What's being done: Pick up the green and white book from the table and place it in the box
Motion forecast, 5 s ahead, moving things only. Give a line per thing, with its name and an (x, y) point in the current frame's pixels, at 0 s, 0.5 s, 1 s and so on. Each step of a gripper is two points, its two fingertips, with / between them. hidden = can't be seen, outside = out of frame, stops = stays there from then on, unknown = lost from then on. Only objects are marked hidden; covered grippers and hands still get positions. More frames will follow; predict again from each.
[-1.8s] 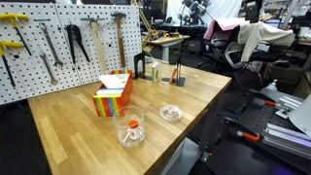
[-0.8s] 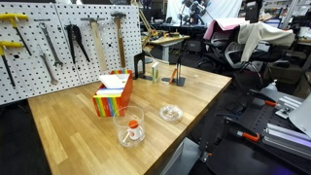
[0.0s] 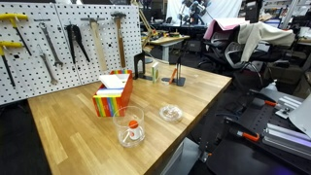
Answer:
gripper: (253, 22)/(250, 20) (253, 22)/(250, 20) (253, 22)/(250, 20) (253, 22)/(250, 20) (253, 22)/(250, 20) (253, 22)/(250, 20) (248, 22)/(245, 21) (216, 33)/(212, 39) (216, 32)/(211, 38) (195, 38)/(187, 43) (180, 48)/(170, 53)

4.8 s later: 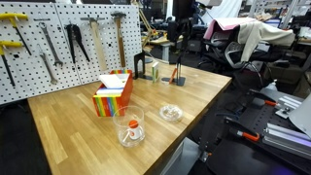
green and white book: (155, 72) (155, 72) (155, 72) (155, 72) (155, 72) (155, 72) (155, 72) (154, 72) (153, 71) (151, 62) (148, 54)
gripper: (183, 46)/(173, 52) (179, 47)/(169, 52) (172, 51)/(160, 54) (167, 57)/(154, 60) (166, 57)/(153, 60) (164, 64)/(150, 66) (163, 66)/(149, 67) (159, 70)/(147, 70) (154, 71)/(150, 71) (152, 64)/(150, 64) (148, 48)/(146, 48)

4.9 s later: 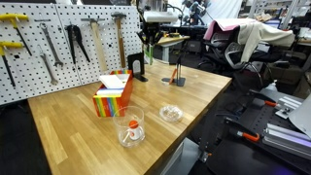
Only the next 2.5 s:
green and white book: (150, 53) (136, 57) (123, 57) (118, 61) (118, 69) (119, 77)
gripper: (150, 50)/(148, 50) (137, 50)/(135, 51) (124, 52)/(122, 53) (121, 60)/(119, 62) (123, 67)/(121, 69) (125, 66)/(120, 70)

